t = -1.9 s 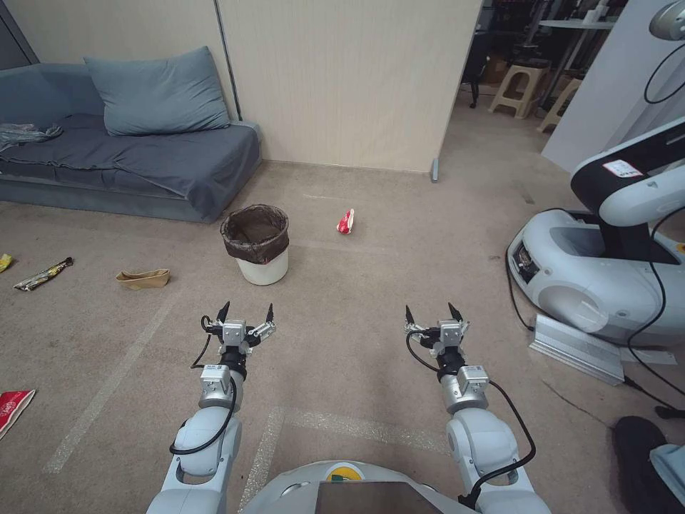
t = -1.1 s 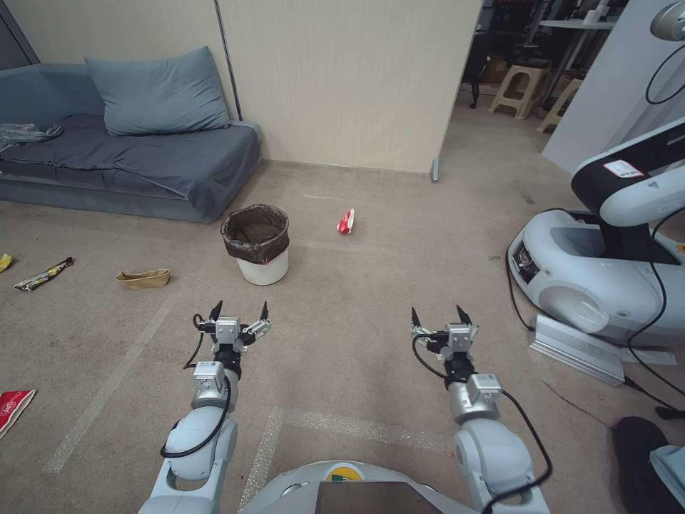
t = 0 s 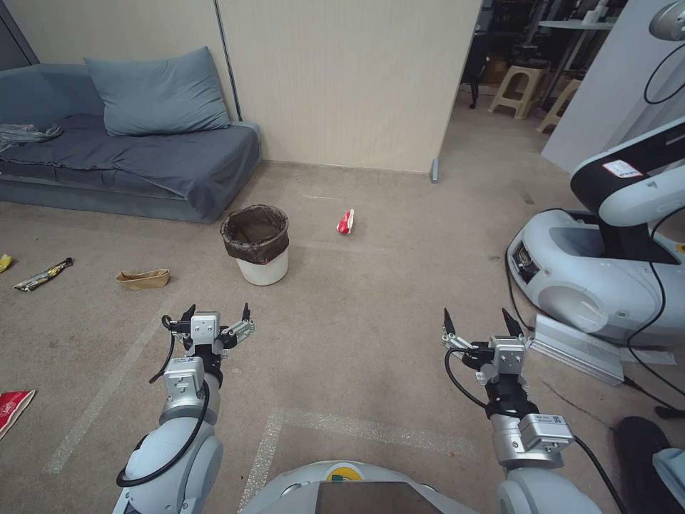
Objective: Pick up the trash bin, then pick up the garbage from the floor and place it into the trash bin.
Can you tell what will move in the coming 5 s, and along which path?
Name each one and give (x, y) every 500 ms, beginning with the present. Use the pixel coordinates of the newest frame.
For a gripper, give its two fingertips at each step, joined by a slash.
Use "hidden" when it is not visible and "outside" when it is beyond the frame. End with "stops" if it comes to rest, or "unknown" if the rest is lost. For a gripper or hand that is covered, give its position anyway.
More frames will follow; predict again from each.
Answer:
white trash bin with dark liner: (257, 244) (253, 253) (247, 273) (242, 288) (237, 302) (236, 307) (236, 307) (236, 307) (236, 308) (240, 310) (246, 314)
flattened red paper cup: (346, 223) (347, 229) (348, 243) (349, 254) (350, 263) (350, 267) stops
flattened brown paper container: (143, 279) (137, 288) (121, 312) (110, 330) (99, 345) (95, 351) (95, 351) (95, 351) (96, 351) (99, 350) (102, 349)
robot's left gripper: (197, 305)/(248, 302) (198, 306)/(248, 303) (197, 306)/(248, 303) (193, 306)/(244, 303) (190, 306)/(242, 302) (173, 299)/(222, 288) (187, 310)/(230, 296) (180, 315)/(220, 298) (182, 320)/(219, 303) (209, 330)/(226, 322) (220, 333)/(221, 332)
robot's right gripper: (504, 311)/(448, 310) (503, 311)/(447, 310) (501, 310)/(446, 310) (498, 309)/(443, 309) (495, 308)/(441, 309) (491, 307)/(438, 309) (492, 306)/(438, 309) (488, 307)/(435, 310) stops

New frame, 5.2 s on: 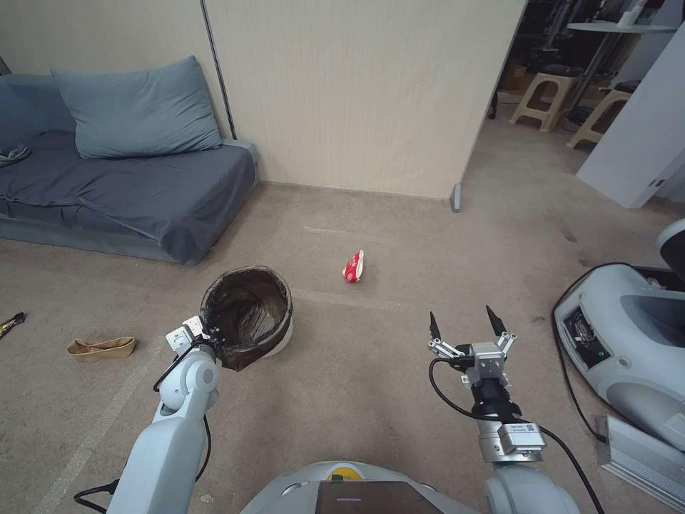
white trash bin with dark liner: (247, 317) (249, 326) (241, 314) (235, 320) (232, 318) (233, 315) (233, 315) (232, 314) (231, 313) (229, 322) (228, 326)
flattened red paper cup: (354, 268) (349, 267) (350, 267) (350, 267) (350, 268) (349, 274) (351, 290) stops
flattened brown paper container: (103, 348) (93, 351) (95, 351) (95, 351) (94, 353) (86, 364) (68, 393) (66, 396) stops
robot's left gripper: (218, 335)/(220, 334) (209, 326)/(209, 326) (184, 307)/(184, 307) (177, 309)/(177, 309) (174, 310)/(174, 310) (175, 305)/(175, 305) (175, 307)/(175, 307) (174, 307)/(174, 306) (172, 306)/(172, 306) (173, 309)/(174, 309) (169, 322)/(169, 322)
robot's right gripper: (486, 308)/(433, 313) (487, 302)/(432, 308) (489, 299)/(433, 305) (482, 297)/(427, 304) (485, 299)/(430, 305) (485, 299)/(430, 305) (488, 300)/(433, 306) (484, 297)/(429, 304) (477, 289)/(423, 299) (481, 258)/(427, 265) (456, 231)/(412, 236)

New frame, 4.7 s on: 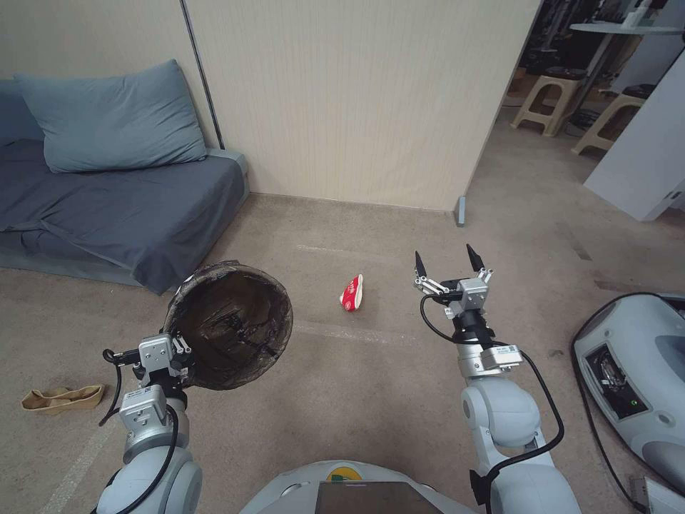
robot's right gripper: (472, 249)/(422, 256) (455, 231)/(412, 236) (414, 227)/(379, 228) (371, 230)/(340, 230) (334, 251)/(305, 254) (345, 272)/(318, 277) (358, 270)/(331, 274) (371, 279)/(344, 282) (370, 288)/(344, 290) (363, 290)/(350, 291) (356, 290)/(356, 290)

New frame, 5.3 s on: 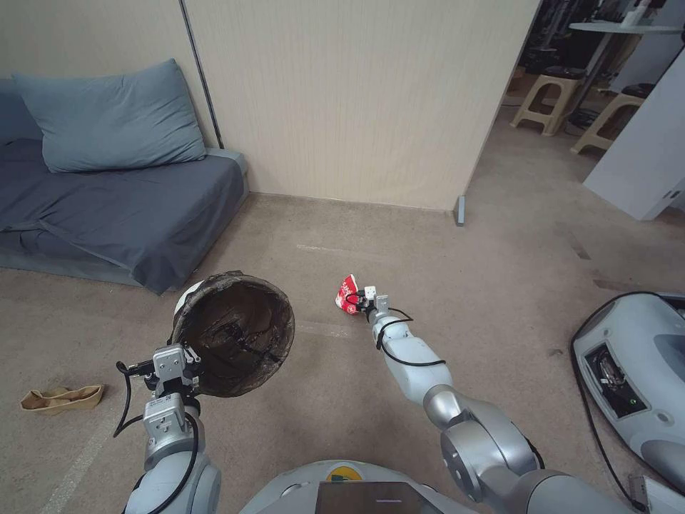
white trash bin with dark liner: (233, 334) (233, 334) (237, 336) (255, 347) (271, 354) (273, 351) (279, 348) (285, 350) (288, 351) (279, 349) (267, 340)
flattened red paper cup: (349, 296) (350, 291) (350, 278) (340, 260) (323, 249) (305, 291) (295, 314) (289, 327) (280, 351) (266, 346) (254, 335)
robot's left gripper: (177, 330)/(177, 330) (177, 329)/(178, 329) (179, 331)/(180, 330) (206, 342)/(206, 342) (223, 348)/(223, 348) (225, 345)/(226, 345) (230, 342)/(230, 342) (240, 344)/(240, 344) (242, 345)/(242, 345) (231, 343)/(231, 343) (221, 327)/(221, 327)
robot's right gripper: (357, 291)/(357, 291) (357, 286)/(357, 286) (359, 274)/(359, 274) (352, 255)/(352, 255) (345, 248)/(345, 248) (332, 277)/(332, 277) (315, 312)/(315, 313) (310, 321)/(306, 324) (318, 316)/(297, 334) (365, 279)/(325, 301) (447, 297)/(401, 296)

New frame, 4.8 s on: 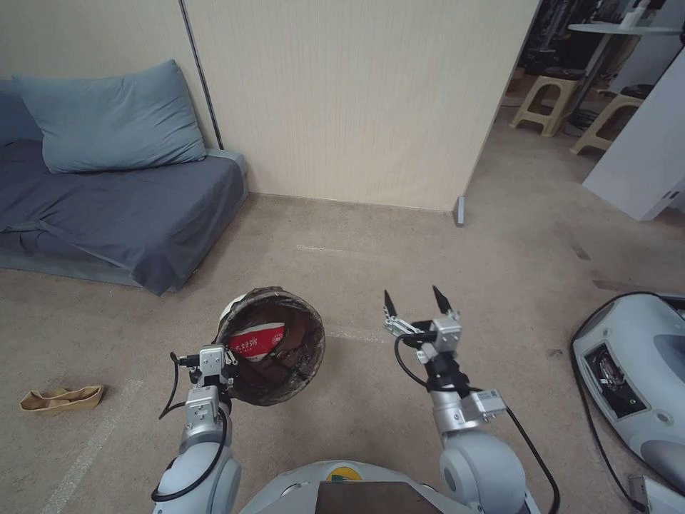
white trash bin with dark liner: (270, 346) (263, 331) (264, 335) stops
flattened red paper cup: (256, 342) (252, 326) (254, 330) (253, 332) stops
flattened brown paper container: (63, 399) (63, 399) (81, 384) (134, 345) (201, 310) (261, 286) (316, 278) (340, 281) (346, 289) (351, 297) (354, 309)
robot's left gripper: (223, 334)/(224, 334) (219, 323)/(219, 323) (215, 319)/(215, 319) (215, 326)/(215, 326) stops
robot's right gripper: (429, 285)/(384, 291) (454, 301)/(406, 299) (452, 307)/(404, 306) (458, 299)/(409, 299) (454, 299)/(406, 300) stops

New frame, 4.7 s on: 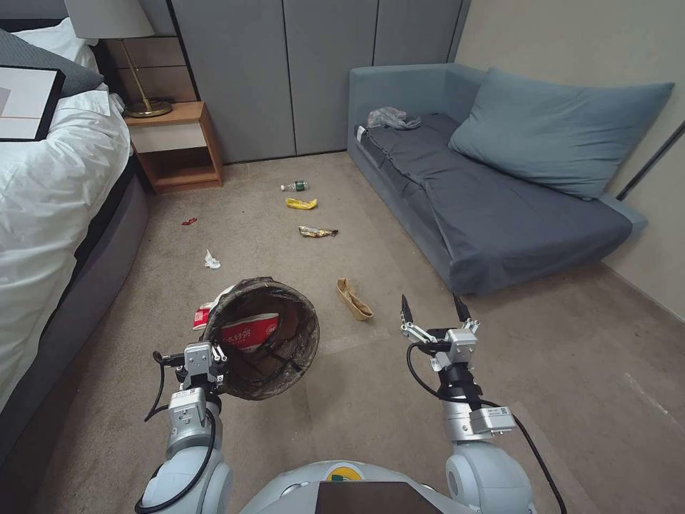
white trash bin with dark liner: (261, 338) (261, 338) (260, 337) (253, 336) (248, 339) (247, 341) (247, 342) (247, 342) (248, 342) (252, 344) (257, 347)
flattened red paper cup: (248, 332) (248, 331) (247, 331) (241, 330) (236, 333) (235, 335) (234, 335) (234, 335) (235, 336) (239, 338) (243, 341)
flattened brown paper container: (353, 300) (354, 315) (356, 328) (356, 336) (356, 337) (356, 337) (357, 336) (359, 331) (359, 319) (341, 274) (294, 242)
robot's left gripper: (211, 328)/(211, 328) (211, 327)/(211, 327) (210, 327)/(211, 327) (204, 325)/(204, 325) (197, 329)/(197, 329) (196, 332)/(196, 332) (196, 333)/(196, 333) (197, 333)/(197, 333) (198, 332)/(198, 332) (202, 334)/(202, 334) (209, 337)/(209, 337)
robot's right gripper: (453, 294)/(405, 296) (450, 294)/(402, 297) (449, 292)/(401, 295) (432, 269)/(386, 280) (390, 286)/(356, 294) (370, 311)/(340, 321) (367, 336)/(342, 348) (366, 342)/(354, 348) (361, 341)/(361, 341) (346, 299)/(346, 299) (287, 264)/(287, 265)

